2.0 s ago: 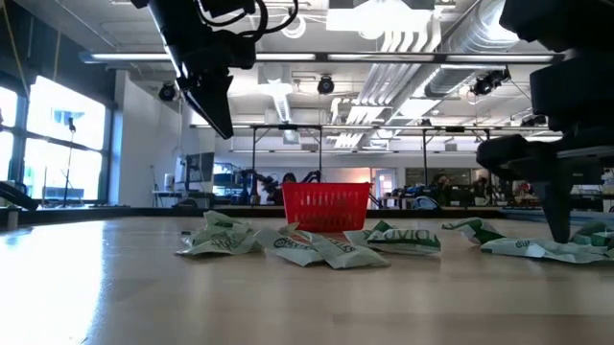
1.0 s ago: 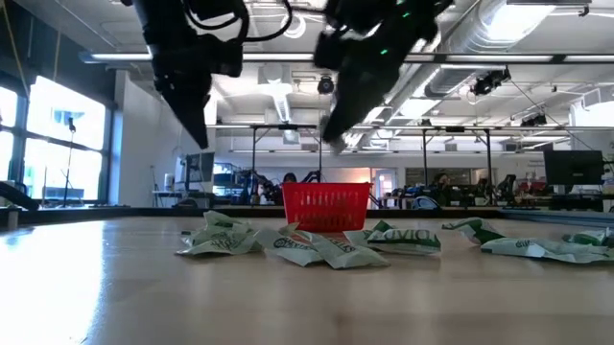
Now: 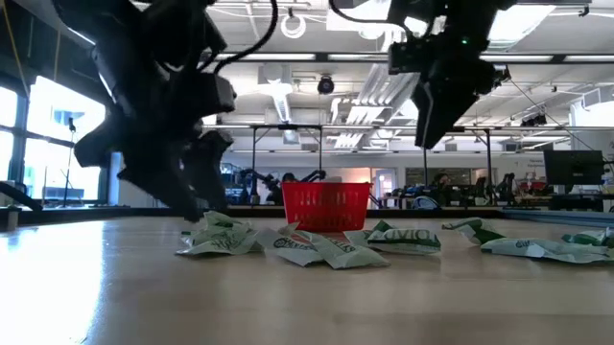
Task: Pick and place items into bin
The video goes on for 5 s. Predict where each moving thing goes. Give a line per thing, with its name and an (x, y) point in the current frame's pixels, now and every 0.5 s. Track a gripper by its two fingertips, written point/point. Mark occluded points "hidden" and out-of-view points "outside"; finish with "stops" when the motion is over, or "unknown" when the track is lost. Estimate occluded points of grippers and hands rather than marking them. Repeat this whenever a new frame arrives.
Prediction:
white and green packet: (225, 223) (239, 201) (254, 178) (275, 160) (302, 150) hidden hidden hidden hidden hidden hidden
white and green packet: (230, 231) (249, 220) (267, 210) (267, 210) (246, 224) (246, 224) (245, 225) (278, 204) (324, 176) hidden hidden
robot's left gripper: (225, 211)/(197, 221) (227, 232)/(213, 234) (240, 207)/(240, 207) (252, 146)/(252, 146) (300, 156)/(299, 158) (242, 171)/(241, 171) (251, 223)/(252, 226) (264, 183)/(264, 183) (320, 156)/(323, 152) (246, 139)/(247, 135) (235, 148)/(236, 146)
robot's right gripper: (426, 150)/(418, 149) (435, 160)/(426, 158) (436, 162)/(428, 157) (440, 164)/(433, 155) (444, 156)/(439, 148) (436, 153)/(431, 146) (433, 155)/(431, 148) (439, 156)/(436, 149) (459, 148)/(442, 150) outside/(551, 185) outside/(557, 219)

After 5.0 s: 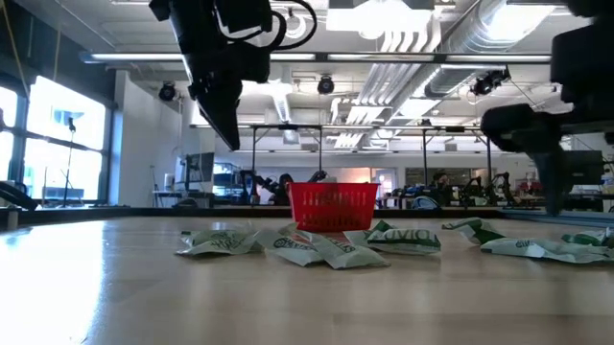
white and green packet: (591, 240) (519, 203) (446, 165) (374, 128) hidden hidden hidden hidden hidden hidden hidden
robot's left gripper: (235, 148)/(236, 146) (234, 149)/(235, 147) (231, 149)/(233, 147) (223, 151)/(223, 148) (214, 168)/(212, 163) (256, 173)/(263, 154) (266, 224)/(278, 221) (271, 243)/(272, 245) (320, 123)/(320, 122) (310, 155)/(319, 147) (243, 158)/(243, 153)
robot's right gripper: outside/(557, 219) outside/(559, 253) (574, 251)/(565, 250) (377, 141)/(377, 141) (344, 140)/(351, 145) (419, 141)/(428, 141) (465, 147)/(475, 144) (451, 143)/(463, 136) (467, 124)/(479, 118) (517, 138)/(494, 141) outside/(572, 213)

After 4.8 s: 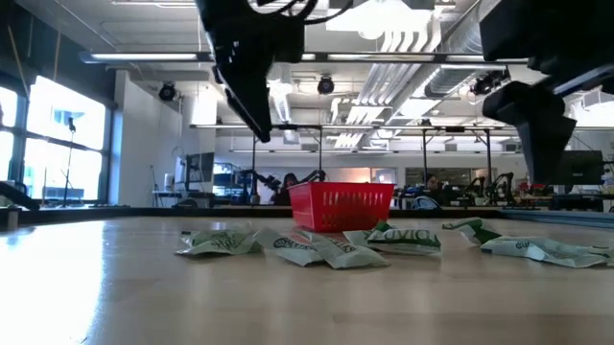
white and green packet: (578, 256) (578, 256) (597, 236) (536, 233) (475, 231) (427, 229) stops
white and green packet: (475, 231) (475, 231) (475, 231) (479, 233) (482, 236) (485, 238) (485, 238) (485, 238) (485, 238) (485, 238) (458, 199)
white and green packet: (215, 237) (215, 237) (215, 237) (215, 237) (215, 237) (217, 236) (226, 231) hidden hidden hidden hidden
robot's left gripper: (266, 142)/(267, 132) (223, 170)/(223, 168) (204, 169)/(202, 167) (162, 212)/(158, 207) (193, 225)/(197, 222) (228, 246)/(244, 244) (239, 238)/(240, 238) (329, 148)/(332, 146) (264, 157)/(268, 147) (218, 163)/(221, 160) (178, 188)/(179, 181)
robot's right gripper: outside/(543, 183) outside/(605, 254) outside (432, 130)/(432, 130) (378, 148)/(384, 157) (420, 142)/(426, 149) (437, 128)/(444, 131) (466, 105)/(480, 110) (511, 153)/(501, 160) (509, 245)/(489, 233) (488, 238)/(488, 238)

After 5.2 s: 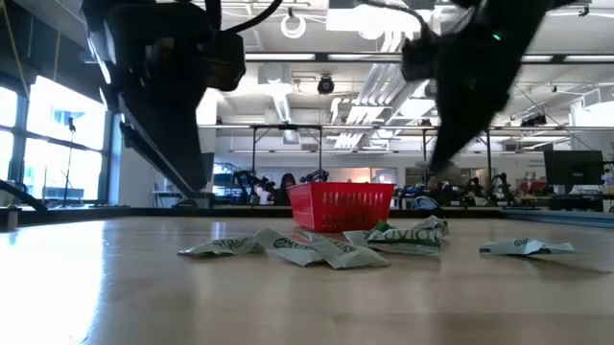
white and green packet: (427, 229) (427, 229) (427, 229) (427, 229) (427, 229) (431, 229) (453, 228) (434, 216) (353, 186) (341, 183) (341, 183)
white and green packet: (439, 172) (342, 177) hidden hidden hidden hidden hidden hidden hidden hidden hidden
white and green packet: (223, 246) (223, 246) (236, 238) (262, 213) (321, 139) hidden hidden hidden hidden hidden hidden
robot's left gripper: (195, 194)/(201, 187) (208, 210)/(227, 194) (216, 261)/(232, 260) (250, 220)/(250, 220) (332, 148)/(334, 147) (274, 140)/(285, 118) (196, 137)/(202, 121) (189, 136)/(194, 126) (207, 148)/(211, 136) (274, 197)/(246, 185) (286, 262)/(270, 269)
robot's right gripper: (434, 173)/(434, 173) (353, 149)/(359, 158) (399, 156)/(401, 160) (444, 131)/(453, 126) (483, 102)/(488, 106) (474, 198)/(430, 184) (465, 237)/(429, 236) (467, 222)/(466, 222) (333, 131)/(334, 135) (407, 127)/(390, 130) (455, 143)/(438, 143)

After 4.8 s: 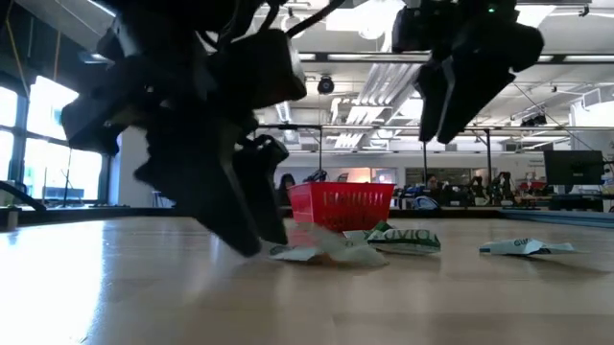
white and green packet: (294, 252) (280, 240) (295, 157) (299, 184) (299, 185) (299, 186) (299, 186) hidden hidden hidden hidden
white and green packet: (343, 247) (363, 245) (361, 245) (361, 245) (361, 245) (361, 245) (361, 245) (361, 246) (361, 248) (361, 249) (323, 244)
white and green packet: (530, 247) (530, 247) (530, 247) (515, 239) (478, 218) (441, 197) (371, 186) hidden hidden hidden hidden
white and green packet: (372, 235) (376, 235) (378, 237) (378, 237) (378, 237) (378, 237) (378, 237) (380, 237) (383, 238) stops
robot's left gripper: (282, 243)/(256, 249) (248, 251)/(247, 251) (307, 148)/(308, 148) (277, 141)/(277, 137) (226, 154)/(222, 155) (174, 197)/(171, 197) (205, 185)/(202, 177) (270, 130)/(248, 111) (339, 184)/(309, 188) (374, 241)/(346, 264) (307, 257)/(305, 258)
robot's right gripper: (443, 142)/(424, 143) (476, 140)/(461, 136) (504, 126)/(481, 128) (551, 206)/(494, 204) (554, 280)/(539, 265) (457, 211)/(458, 211) (351, 144)/(352, 146) (402, 142)/(401, 160) (474, 152)/(454, 158) (504, 165)/(481, 166) (507, 167)/(485, 166)

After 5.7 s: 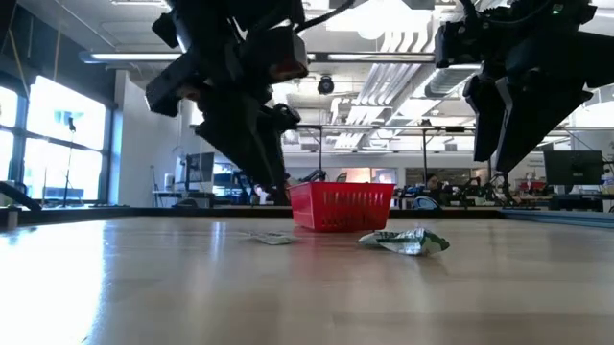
white and green packet: (271, 238) (279, 231) (311, 198) (332, 175) (329, 179) (328, 180) (328, 180) (328, 180) hidden hidden hidden
white and green packet: (386, 239) (386, 239) (386, 239) (386, 239) (386, 239) (386, 239) (370, 213) (338, 178) hidden hidden hidden
white and green packet: (413, 242) (413, 242) (413, 242) (413, 242) (413, 242) (413, 242) (413, 241) (413, 241) (412, 236) (411, 231) (411, 226)
robot's left gripper: (282, 183)/(269, 183) (276, 241)/(251, 246) (308, 147)/(307, 147) (315, 160)/(308, 162) (243, 180)/(231, 180) (185, 195)/(173, 196) (190, 193)/(180, 195) (237, 174)/(230, 173) (368, 159)/(354, 159) (457, 181)/(446, 194) (402, 247)/(399, 249)
robot's right gripper: (502, 169)/(480, 162) (502, 170)/(483, 164) (503, 171)/(485, 163) (515, 162)/(485, 162) (462, 223)/(433, 221) (420, 253)/(410, 248) (392, 220)/(392, 220) (343, 161)/(350, 165) (453, 143)/(451, 142) (526, 154)/(518, 154) (520, 153)/(513, 151)

